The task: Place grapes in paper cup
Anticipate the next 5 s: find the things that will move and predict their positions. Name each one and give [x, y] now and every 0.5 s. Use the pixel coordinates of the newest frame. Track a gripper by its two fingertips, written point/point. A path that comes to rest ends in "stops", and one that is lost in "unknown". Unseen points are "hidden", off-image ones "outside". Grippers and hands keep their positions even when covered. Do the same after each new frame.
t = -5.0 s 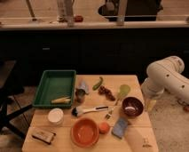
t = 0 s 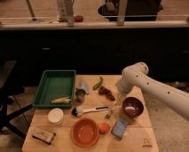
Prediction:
robot's right gripper: [118, 104]/[115, 86] [116, 103]/[114, 85] [114, 101]/[112, 84] [112, 100]/[109, 84] [110, 100]/[107, 83] [109, 100]/[106, 84] [108, 100]/[105, 84] [108, 100]/[105, 85] [109, 101]/[106, 85] stops

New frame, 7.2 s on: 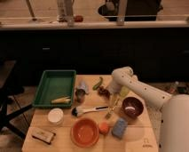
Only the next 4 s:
robot's right gripper: [110, 104]/[105, 89] [110, 105]/[105, 90] [110, 103]/[105, 87] [108, 101]/[106, 86] [107, 102]/[106, 87] [106, 99]/[106, 92] [106, 96]/[106, 95] stops

